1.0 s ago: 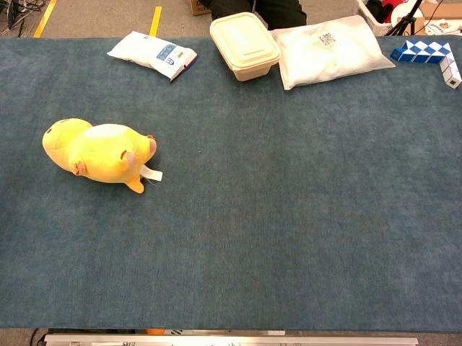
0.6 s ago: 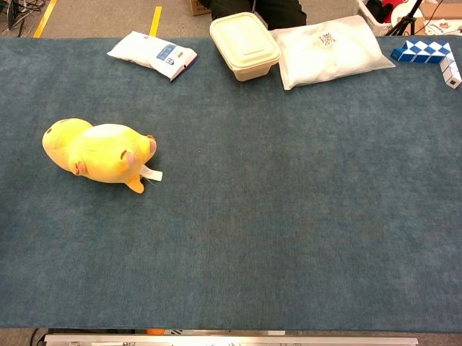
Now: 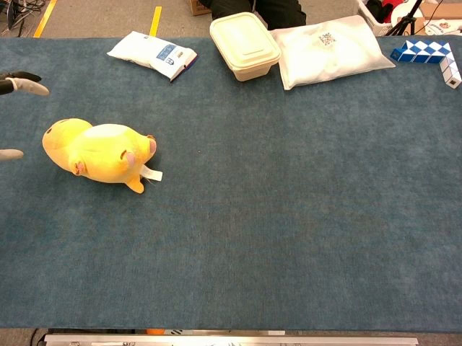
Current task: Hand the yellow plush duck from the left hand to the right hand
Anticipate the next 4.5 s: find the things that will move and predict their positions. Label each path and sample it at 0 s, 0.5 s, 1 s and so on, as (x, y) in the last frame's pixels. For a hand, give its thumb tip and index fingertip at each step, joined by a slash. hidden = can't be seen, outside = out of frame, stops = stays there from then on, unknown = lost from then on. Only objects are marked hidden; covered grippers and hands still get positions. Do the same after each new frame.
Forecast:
yellow plush duck: (101, 153) (101, 153) (103, 154) (109, 148) (117, 125) (141, 106) (175, 105) (192, 105) (191, 107) (215, 96)
left robot hand: (22, 154)/(48, 92) (45, 160)/(77, 107) (66, 167)/(94, 125) (74, 153)/(94, 118) (81, 139)/(95, 100) (105, 128)/(112, 79) (136, 129)/(143, 78) (154, 130)/(160, 79) (152, 133)/(155, 81) (121, 124)/(136, 63)
right robot hand: outside outside outside outside outside (344, 109)/(318, 15) (261, 128)/(226, 28) (223, 139)/(181, 42) (220, 124)/(193, 67) (243, 113)/(217, 53)

